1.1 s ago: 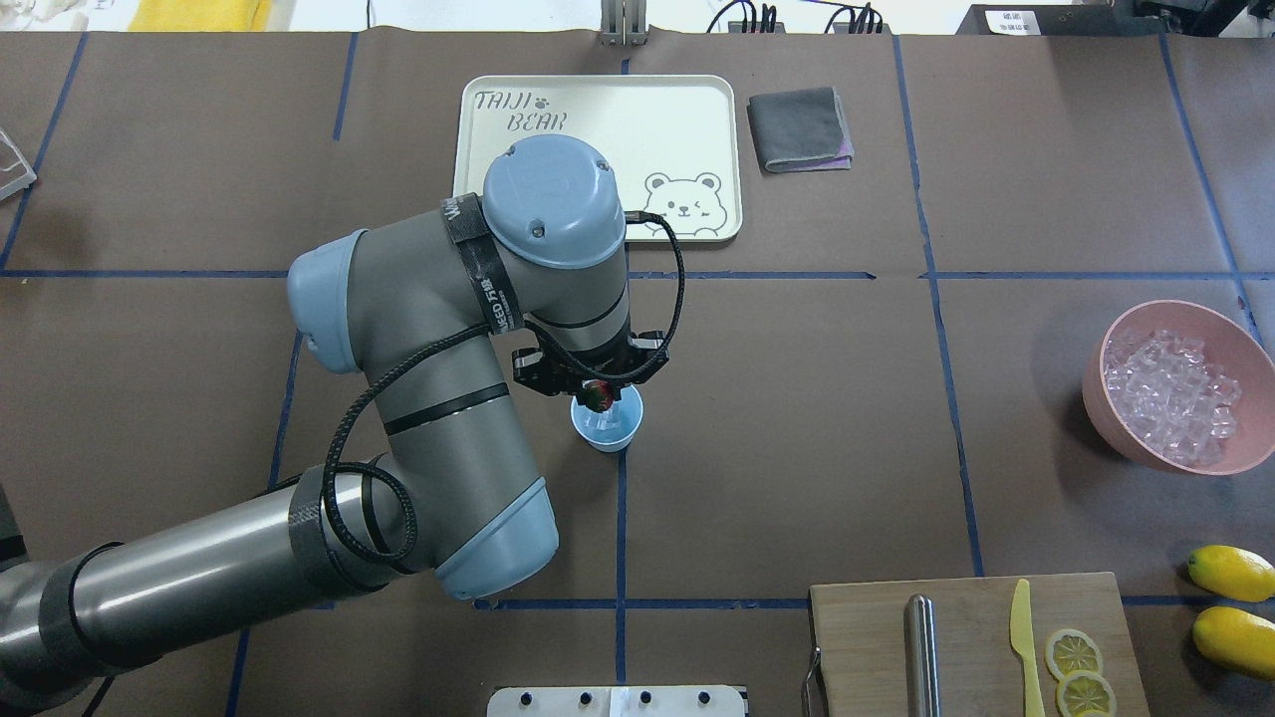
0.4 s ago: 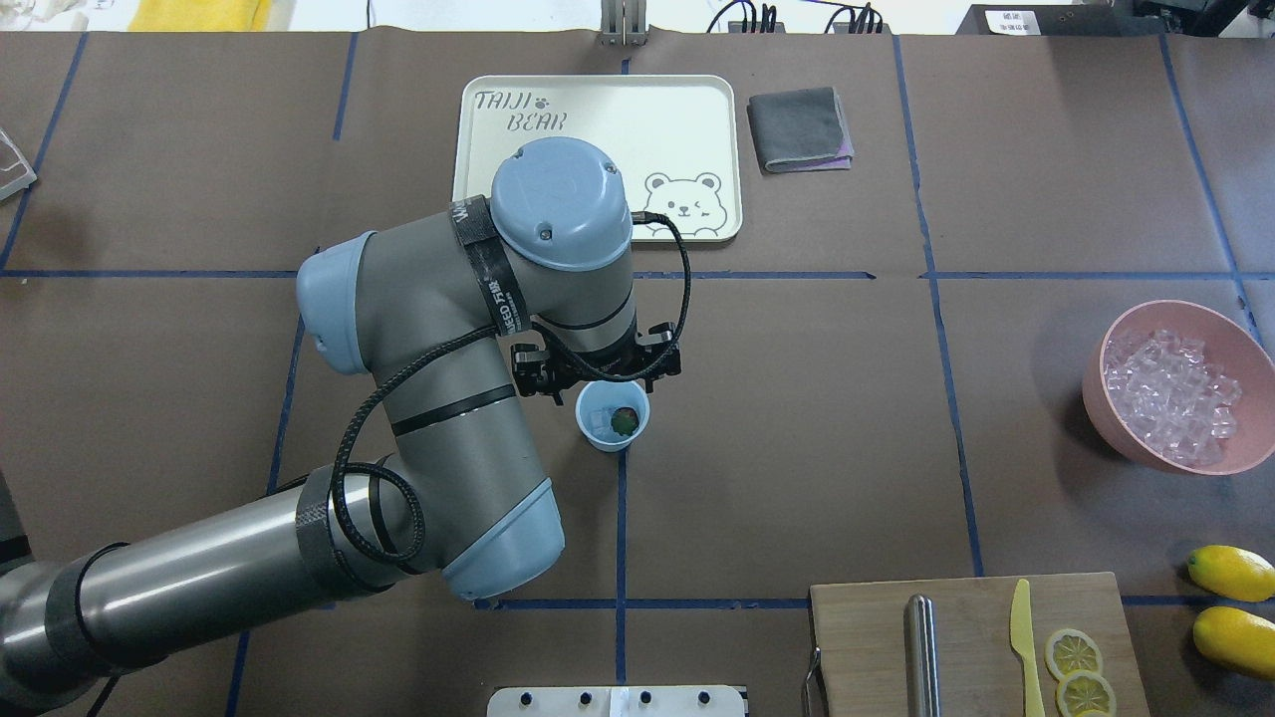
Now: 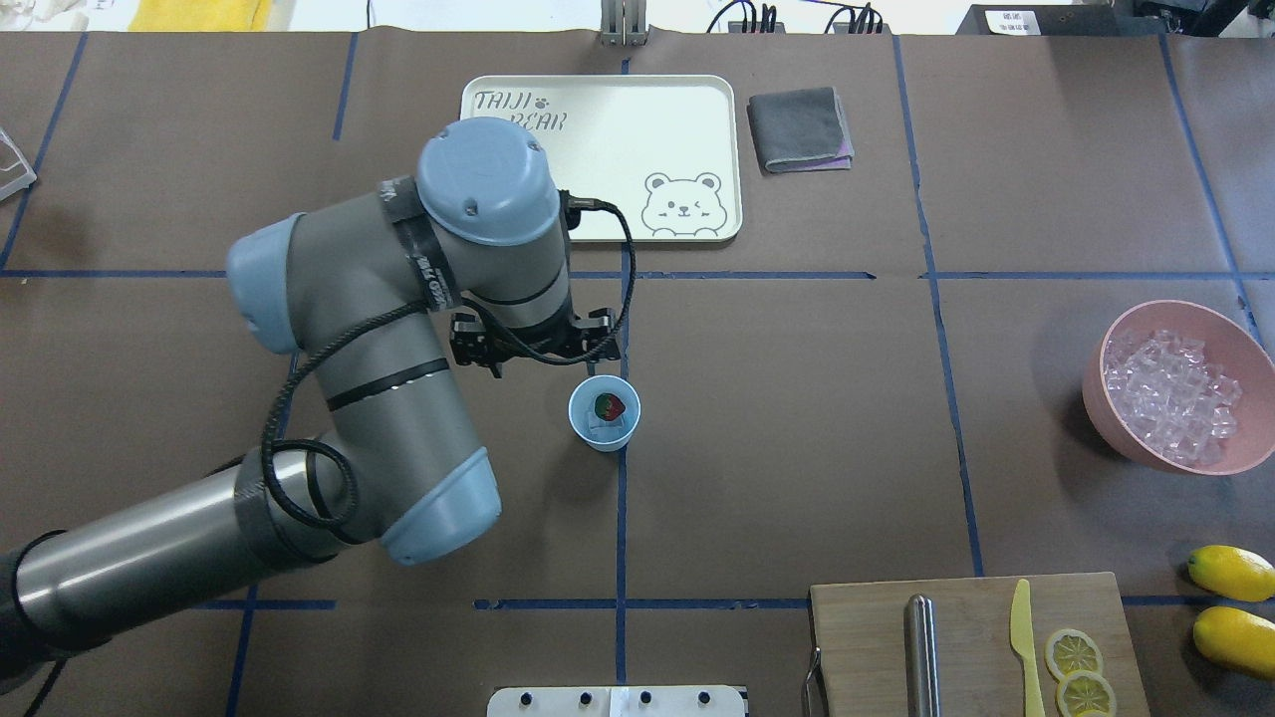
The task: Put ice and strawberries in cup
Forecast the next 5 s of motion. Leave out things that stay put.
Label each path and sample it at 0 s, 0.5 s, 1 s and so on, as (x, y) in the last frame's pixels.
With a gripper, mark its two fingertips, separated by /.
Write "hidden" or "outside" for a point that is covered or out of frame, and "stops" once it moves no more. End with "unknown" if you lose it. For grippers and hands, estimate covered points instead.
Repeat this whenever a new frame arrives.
robot's left gripper: (504, 371)/(588, 370) (357, 305)/(440, 316) (214, 241)/(295, 261) (30, 209)/(110, 234) outside outside outside outside outside stops

